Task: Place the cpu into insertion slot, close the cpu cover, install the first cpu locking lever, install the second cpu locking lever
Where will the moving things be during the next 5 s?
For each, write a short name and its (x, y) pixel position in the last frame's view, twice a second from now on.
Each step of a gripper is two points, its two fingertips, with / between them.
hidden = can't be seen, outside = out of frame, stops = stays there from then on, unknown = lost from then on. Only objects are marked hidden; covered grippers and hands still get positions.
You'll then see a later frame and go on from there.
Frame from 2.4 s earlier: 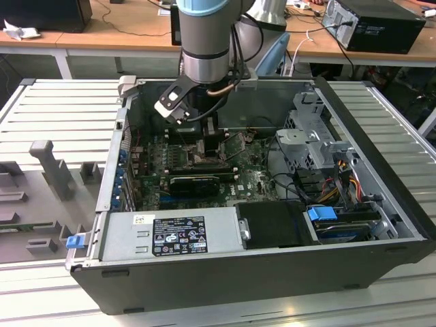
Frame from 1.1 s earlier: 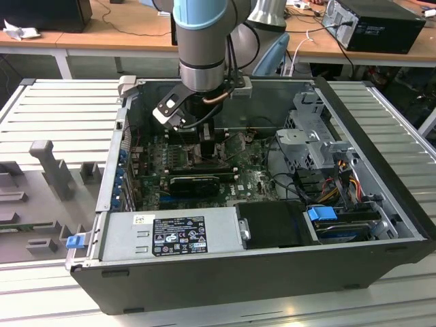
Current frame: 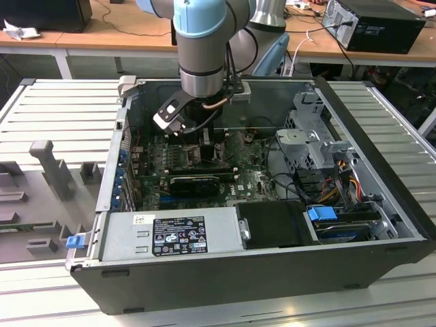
gripper: (206, 164)/(205, 150) (206, 165)/(204, 151) (206, 166)/(204, 150) (206, 164)/(204, 148) (206, 159)/(205, 148) (206, 153)/(205, 151) (206, 151)/(206, 151) (206, 149)/(206, 149) (206, 147)/(206, 147) (210, 147)/(210, 147) (211, 139)/(211, 139)

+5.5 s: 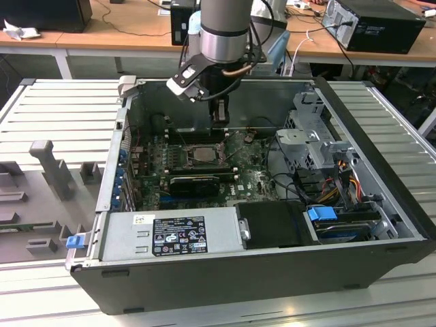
gripper: (215, 137)/(215, 136) (225, 136)/(225, 136) (233, 136)/(233, 135) (243, 135)/(243, 135) (248, 137)/(248, 137) (249, 141)/(249, 141) (247, 142)/(246, 141) (244, 142)/(244, 142) (242, 142)/(242, 142) stops

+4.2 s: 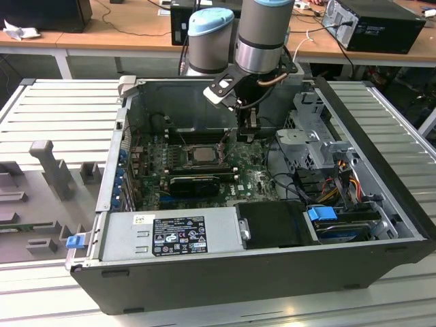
metal CPU socket cover: (228, 143) (227, 143) (226, 143) (225, 142) (225, 142) (224, 142) (223, 142) (222, 142) (221, 142) (220, 142) (211, 149)
gripper: (241, 142)/(241, 142) (240, 142)/(240, 142) (239, 142)/(239, 142) (238, 142)/(238, 142) (237, 142)/(236, 142) (235, 142)/(235, 142) (234, 142)/(234, 142) (232, 142)/(232, 142) (230, 142)/(230, 142) (228, 142)/(228, 142) (225, 142)/(225, 142)

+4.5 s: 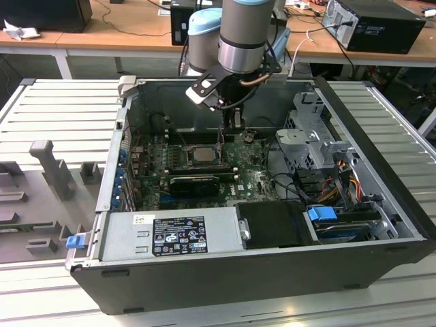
metal CPU socket cover: (220, 142) (211, 149) (205, 154) stops
gripper: (228, 142)/(228, 142) (225, 142)/(225, 142) (219, 145)/(219, 145) (213, 148)/(213, 147) (209, 150)/(209, 150) (206, 151)/(206, 151) (203, 151)/(203, 151) (203, 149)/(203, 149) (203, 147)/(203, 147) (203, 139)/(203, 139) (203, 132)/(203, 132)

